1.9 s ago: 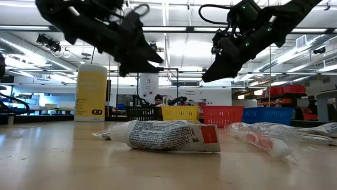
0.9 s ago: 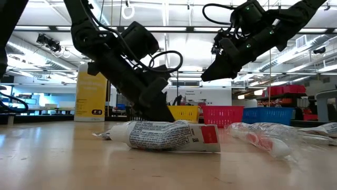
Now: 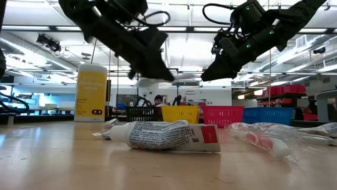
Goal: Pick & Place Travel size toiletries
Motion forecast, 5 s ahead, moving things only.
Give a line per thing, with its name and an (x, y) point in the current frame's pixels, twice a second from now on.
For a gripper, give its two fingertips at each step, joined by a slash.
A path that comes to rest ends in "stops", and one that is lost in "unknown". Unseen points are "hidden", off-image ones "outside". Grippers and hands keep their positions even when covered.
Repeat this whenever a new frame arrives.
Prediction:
white toiletry in clear wrapper: (163, 80) (152, 96) (153, 100) (151, 109) stops
small pale tube with white cap: (182, 125) (182, 125) (182, 125) (182, 125) (182, 125) (182, 124) (182, 124) (186, 125) (189, 125) (187, 114) (185, 94)
robot's left gripper: (169, 80)/(171, 80) (155, 94)/(158, 93) (156, 101)/(159, 101) (156, 88)/(161, 87) (160, 61)/(164, 59) (161, 60)/(166, 57) (162, 61)/(166, 58) (161, 62)/(165, 60) (161, 62)/(165, 60) (162, 64)/(163, 58) (166, 65)/(165, 63)
robot's right gripper: (202, 77)/(203, 79) (201, 76)/(202, 78) (201, 76)/(202, 78) (201, 74)/(201, 77) (200, 76)/(199, 79) (185, 73)/(180, 79) (181, 120)/(174, 117) (196, 128)/(188, 126) (197, 131)/(193, 130) (192, 118)/(190, 116) (202, 77)/(202, 78)

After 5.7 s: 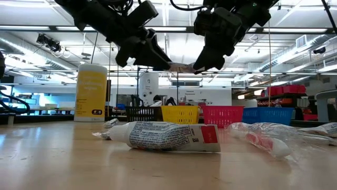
small pale tube with white cap: (183, 68) (181, 65) (178, 67) (175, 71) (181, 87) hidden hidden hidden hidden hidden hidden
robot's left gripper: (171, 63)/(170, 67) (171, 63)/(171, 64) (171, 64)/(171, 64) (166, 71)/(166, 71) (172, 87)/(173, 87) (176, 102)/(178, 102) (175, 95)/(179, 94) (134, 98)/(139, 98) (111, 103)/(121, 103) (106, 115)/(117, 114) (113, 117)/(124, 115)
robot's right gripper: (196, 68)/(195, 72) (193, 65)/(193, 69) (193, 68)/(193, 74) (228, 92)/(227, 95) (216, 87)/(216, 90) (215, 86)/(214, 89) (214, 85)/(213, 88) (211, 84)/(211, 87) stops

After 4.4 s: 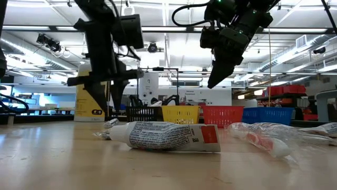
small silvery printed tube: (111, 123) (111, 123) (111, 123) (111, 123) (111, 123) (113, 123) (127, 116) (189, 65) (191, 61) (193, 57) (195, 55)
robot's left gripper: (106, 111)/(117, 111) (113, 117)/(124, 115) (108, 117)/(119, 116) (110, 117)/(120, 115) (110, 118)/(120, 117) (110, 126)/(118, 125) (137, 115)/(142, 114) (196, 62)/(199, 58) (201, 49)/(203, 46) (202, 46)/(205, 43) (203, 44)/(206, 40)
robot's right gripper: (211, 84)/(210, 87) (211, 84)/(210, 87) (211, 84)/(210, 87) (210, 83)/(210, 86) (210, 83)/(210, 86) (209, 82)/(208, 86) (199, 87)/(199, 91) (194, 82)/(194, 87) (186, 66)/(186, 72) (191, 52)/(190, 58) (191, 52)/(190, 55)

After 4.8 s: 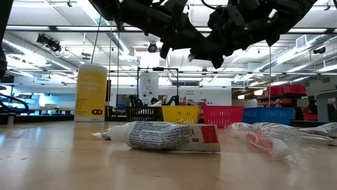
small silvery printed tube: (195, 54) (195, 56) (211, 82) hidden hidden hidden hidden hidden hidden hidden hidden
robot's left gripper: (203, 45)/(205, 42) (204, 44)/(206, 40) (192, 60)/(198, 55) (192, 60)/(198, 55) (192, 59)/(199, 54) (181, 73)/(186, 70) (140, 98)/(138, 94) (54, 98)/(29, 92) outside outside (62, 113)/(57, 114)
robot's right gripper: (191, 52)/(190, 56) (191, 53)/(191, 56) (208, 85)/(209, 86) (222, 105)/(224, 105) (222, 108)/(225, 108) (214, 95)/(214, 96) (228, 95)/(224, 98) (201, 71)/(199, 75) (203, 63)/(200, 69) (212, 52)/(206, 59) (193, 51)/(191, 57)

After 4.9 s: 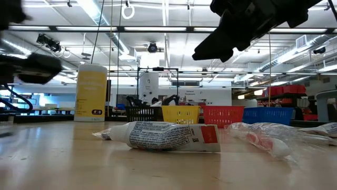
black razor: (3, 135) (136, 58) (193, 17) (204, 20) (205, 22) (205, 21) (205, 21) (219, 42) (237, 67) (255, 92) hidden
robot's left gripper: outside (144, 62)/(143, 63) (199, 8)/(199, 8) (203, 26)/(203, 26) (204, 26)/(204, 26) (204, 26)/(204, 26) (204, 26)/(204, 26) (203, 30)/(203, 30) (190, 55)/(192, 55) (186, 63)/(187, 64) (186, 64)/(186, 64)
robot's right gripper: (197, 52)/(194, 58) (209, 52)/(207, 53) (216, 27)/(216, 28) (206, 27)/(206, 28) (208, 30)/(208, 31) (204, 15)/(203, 18) (204, 16)/(203, 17) (206, 27)/(206, 28) (242, 61)/(243, 60) (253, 93)/(255, 92) (250, 95)/(255, 94)

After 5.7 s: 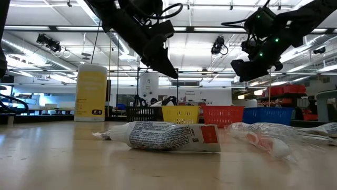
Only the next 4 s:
robot's right gripper: (240, 80)/(245, 80) (239, 100)/(243, 99) (245, 111)/(249, 111) (246, 117)/(250, 117) (245, 115)/(247, 115) (251, 108)/(253, 108) (258, 111)/(261, 112) (255, 110)/(259, 110) (235, 99)/(237, 99)

